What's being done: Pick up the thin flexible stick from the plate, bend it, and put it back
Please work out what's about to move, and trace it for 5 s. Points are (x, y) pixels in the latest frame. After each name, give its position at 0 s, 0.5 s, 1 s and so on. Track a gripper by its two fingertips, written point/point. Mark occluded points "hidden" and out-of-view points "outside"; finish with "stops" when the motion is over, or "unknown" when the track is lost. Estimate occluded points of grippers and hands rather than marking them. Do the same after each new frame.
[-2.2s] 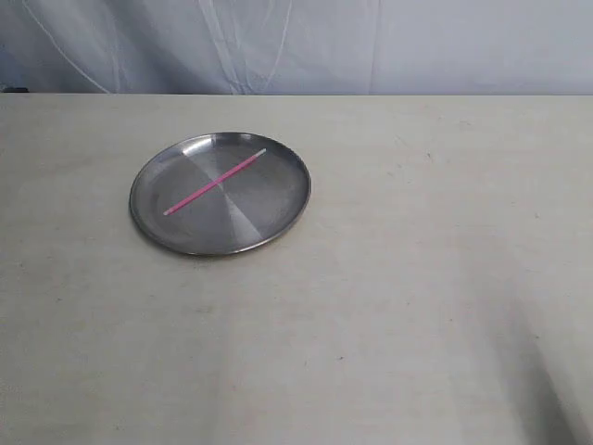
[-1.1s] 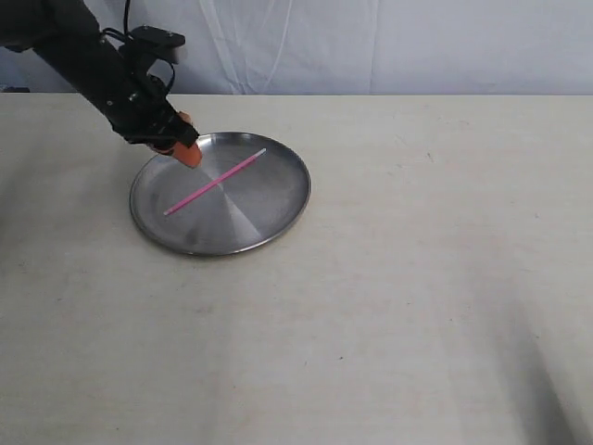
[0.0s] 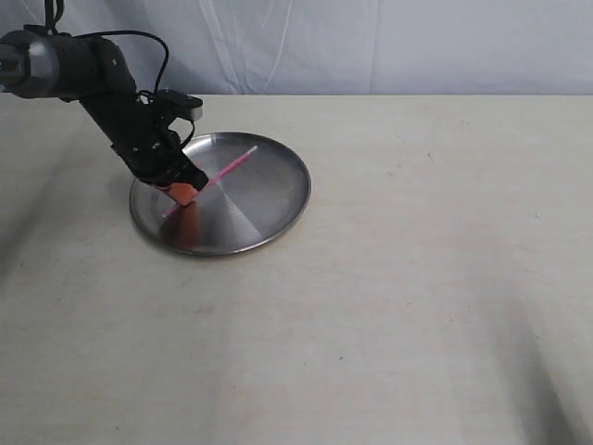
thin pink flexible stick: (210, 182) (208, 186) (208, 186) (208, 186) (208, 186) (210, 186) (212, 179) (243, 164) (276, 144) (317, 163) (345, 184)
robot's left gripper: (181, 203)/(184, 204) (183, 181)/(184, 181) (174, 167)/(175, 167) (165, 198)/(184, 209) (162, 203)/(183, 214) (168, 216)/(185, 225) (173, 218)/(175, 220) (205, 190)/(207, 191) (236, 226)/(238, 227) (268, 250)/(270, 252) (290, 277)/(291, 279)

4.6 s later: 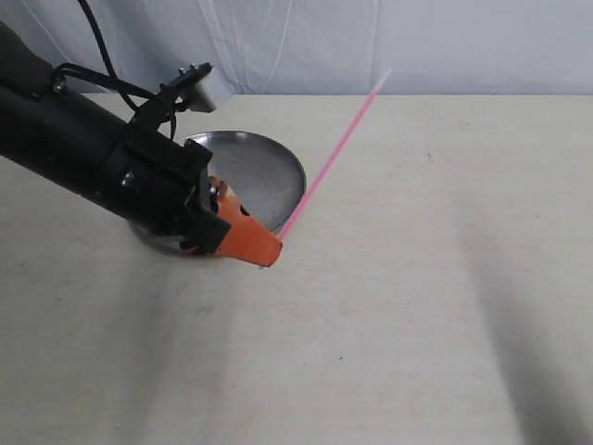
thin pink flexible stick: (326, 169) (350, 187) (360, 195) (362, 193) (369, 186) (383, 176) (375, 200) (375, 193) (369, 177) (375, 172) (385, 168)
robot's left gripper: (272, 255)/(274, 257) (293, 282)/(295, 284) (297, 285)/(299, 287) (301, 283)/(303, 286) (305, 282)/(307, 284) (338, 266)/(340, 267) (371, 216)/(372, 216) (337, 233)/(338, 233) (322, 230)/(350, 238) (351, 253)/(354, 254) (373, 221)/(376, 223)
robot's right gripper: outside outside (504, 112)/(525, 144) (375, 99)/(396, 130) (365, 126)/(366, 127) (369, 121)/(370, 122) (367, 139)/(369, 140) (369, 133)/(370, 134) (361, 108)/(362, 109) (362, 109)/(363, 109) (376, 124)/(378, 125)

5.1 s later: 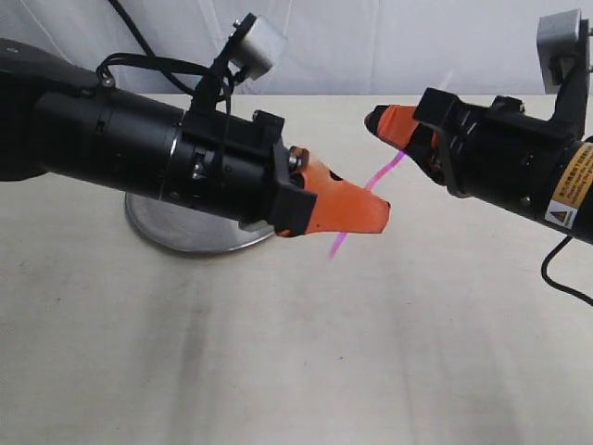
thin pink flexible stick: (389, 165) (392, 159) (394, 155) (393, 153) (386, 156) (381, 158) (377, 156) (374, 154) (372, 152) (374, 160) (370, 161)
robot's left gripper: (380, 210)/(382, 211) (382, 163)/(385, 164) (382, 160)/(385, 161) (379, 154)/(381, 154) (378, 149)/(381, 150) (378, 148)/(380, 149) (372, 138)/(374, 139) (370, 130)/(372, 131) (372, 129)/(374, 130) (375, 134)/(378, 134) (363, 131)/(365, 131)
robot's right gripper: (379, 125)/(380, 126) (385, 132)/(386, 133) (383, 132)/(384, 133) (383, 134)/(384, 135) (365, 147)/(366, 148) (365, 147)/(366, 148) (362, 145)/(363, 146) (354, 145)/(355, 146) (346, 142)/(346, 144) (347, 151)/(348, 152) (353, 155)/(354, 156)

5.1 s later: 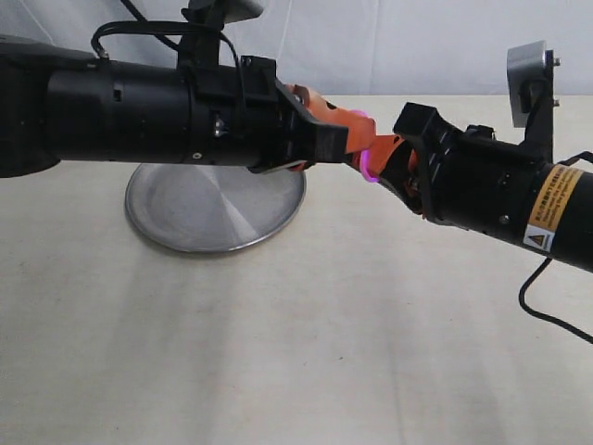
thin pink flexible stick: (369, 160) (367, 156) (368, 148) (366, 117) (366, 95) (365, 95) (362, 103) (361, 112) (359, 112) (355, 117) (354, 119)
robot's left gripper: (360, 130)/(363, 130) (341, 123)/(344, 123) (339, 121)/(341, 122) (329, 117)/(331, 118) (346, 147)/(348, 148) (359, 159)/(361, 160) (373, 179)/(374, 179) (372, 184)/(373, 185) (364, 168)/(366, 169) stops
robot's right gripper: (354, 154)/(355, 155) (362, 147)/(362, 148) (366, 136)/(367, 137) (362, 45)/(363, 47) (361, 47)/(362, 49) (363, 49)/(364, 50) (357, 53)/(358, 54) (352, 66)/(352, 67) (349, 66)/(350, 67) (345, 75)/(346, 76) (329, 109)/(329, 110)

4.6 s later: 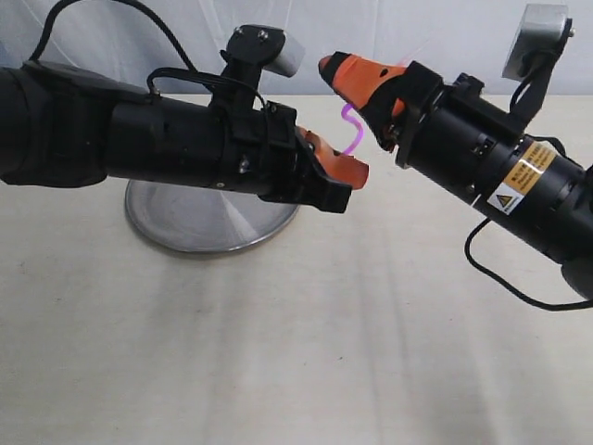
thin pink flexible stick: (354, 121) (354, 119) (353, 117) (355, 128) (344, 132) (305, 129) (257, 162) (228, 178) (198, 193) (181, 202) (181, 202)
robot's left gripper: (364, 169)/(365, 170) (365, 167)/(367, 168) (356, 164)/(357, 165) (340, 159)/(354, 166) (241, 208)/(273, 224) (157, 180)/(185, 188) (76, 154)/(77, 154) (51, 155)/(51, 155) (49, 148)/(50, 148) (127, 161)/(128, 161) (118, 186)/(118, 186)
robot's right gripper: (341, 87)/(341, 88) (331, 105)/(332, 106) (357, 75)/(358, 76) (364, 98)/(365, 99) (361, 88)/(362, 89) (310, 79)/(311, 79) (244, 129)/(245, 129) (231, 115)/(235, 115) (241, 108)/(244, 108) (358, 181)/(358, 181) (354, 162)/(354, 162)

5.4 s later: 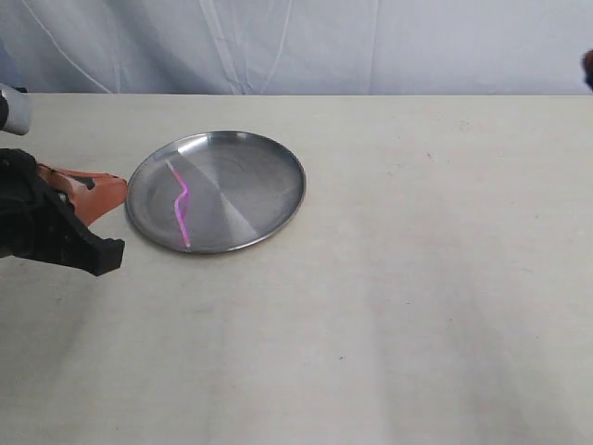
robot's left gripper: (118, 186)/(118, 186) (118, 186)/(118, 186) (118, 186)/(118, 186) (118, 186)/(118, 186) (118, 186)/(118, 186) (118, 186)/(118, 186) (118, 186)/(118, 186) (118, 186)/(118, 186) outside outside outside
robot's right gripper: (589, 70)/(589, 70) outside outside outside outside outside outside stops

